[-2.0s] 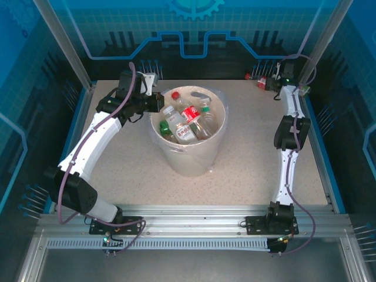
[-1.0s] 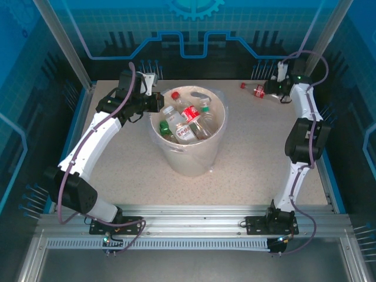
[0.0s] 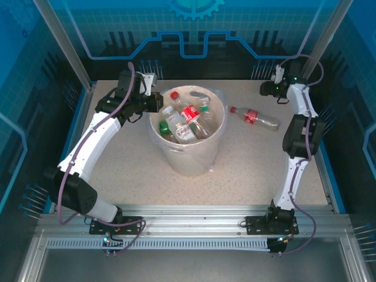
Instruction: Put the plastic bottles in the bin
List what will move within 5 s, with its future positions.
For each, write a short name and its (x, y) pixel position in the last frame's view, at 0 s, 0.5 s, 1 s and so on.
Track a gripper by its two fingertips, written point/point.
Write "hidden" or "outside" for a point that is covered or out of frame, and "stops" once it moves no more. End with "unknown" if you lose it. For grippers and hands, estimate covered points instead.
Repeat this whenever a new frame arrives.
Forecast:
clear bottle with red cap: (255, 119) (250, 135) (246, 148) (245, 150) (249, 138) (260, 104) (231, 98) (192, 98) (193, 101) (192, 103) (194, 105)
robot's right gripper: (262, 91)/(275, 93) (245, 123)/(256, 110) (238, 144)/(246, 134) (233, 157)/(242, 148) (237, 150)/(245, 145) (250, 112)/(260, 107) (224, 71)/(235, 64) (181, 99)/(189, 91) (185, 103)/(194, 95) (180, 106)/(194, 92) (182, 98)/(191, 88)

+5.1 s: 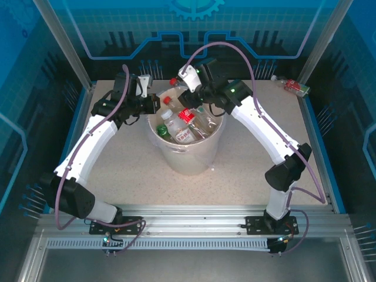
clear bottle with red cap: (194, 105) (196, 106) (196, 104) (195, 104) (194, 101) (192, 99) (191, 97) (191, 96) stops
bottle with red-green label: (292, 86) (292, 86) (292, 86) (292, 86) (292, 86) (292, 86) (292, 86) (289, 88) (288, 91) (285, 98) (284, 106)
white bin with plastic liner: (186, 129) (186, 130) (186, 130) (185, 130) (185, 128) (185, 126) (185, 124) (185, 123) stops
clear bottle with red cap: (188, 118) (187, 119) (189, 119) (188, 118) (187, 116) (187, 114) (186, 111) (186, 110) (187, 109) stops
clear bottle with white label: (179, 129) (178, 131) (179, 130) (179, 129) (179, 127) (179, 125) (179, 122) (179, 121) (180, 120) stops
robot's right gripper: (182, 99)/(191, 91) (182, 101)/(194, 90) (226, 71)/(245, 62) (260, 79)/(277, 80) (274, 76)/(287, 81) (288, 76)/(297, 84) (291, 76)/(298, 85) (279, 88)/(287, 97) (288, 66)/(295, 75) (285, 87)/(290, 96) (272, 78)/(287, 84)

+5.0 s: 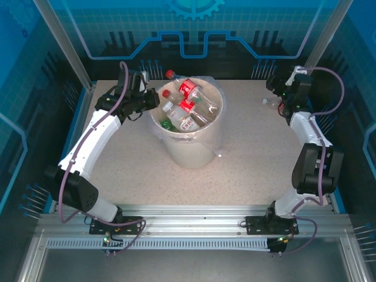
bottle with red-green label: (284, 106) (283, 113) (283, 114) (283, 114) (284, 112) (265, 111) (235, 112) (204, 113) (192, 114) stops
clear bottle with white label: (182, 119) (183, 122) (183, 123) (183, 123) (183, 124) (183, 124) (183, 125) (183, 126) (182, 126) stops
robot's right gripper: (272, 78)/(287, 84) (274, 100)/(292, 94) (274, 108)/(287, 97) (272, 121)/(281, 109) (273, 120)/(279, 113) (263, 89)/(272, 83) (230, 68)/(242, 64) (182, 103)/(192, 95) (180, 120)/(189, 112) (176, 115)/(191, 100) (183, 116)/(191, 107)

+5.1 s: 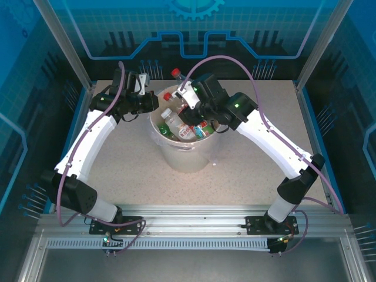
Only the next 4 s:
clear bottle with red cap: (196, 96) (194, 98) (188, 91) (187, 88) stops
bottle with red-green label: (193, 116) (193, 115) (189, 108) (189, 105) stops
white bin with plastic liner: (186, 127) (185, 126) (182, 121) (182, 118) stops
clear bottle with red cap: (188, 114) (188, 113) (182, 108) stops
clear bottle with white label: (179, 126) (180, 126) (176, 119) (177, 116) stops
robot's left gripper: (156, 103)/(157, 103) (156, 103)/(157, 103) (149, 98)/(150, 98) (144, 93)/(160, 87) (102, 115)/(123, 107) (108, 141)/(128, 135) (115, 135)/(135, 131) (122, 131)/(142, 130) (122, 130)/(141, 130)
robot's right gripper: (183, 115)/(191, 108) (180, 114)/(190, 105) (207, 91)/(220, 83) (244, 106)/(260, 103) (245, 139)/(266, 137) (246, 140)/(266, 139) (247, 132)/(268, 132) stops

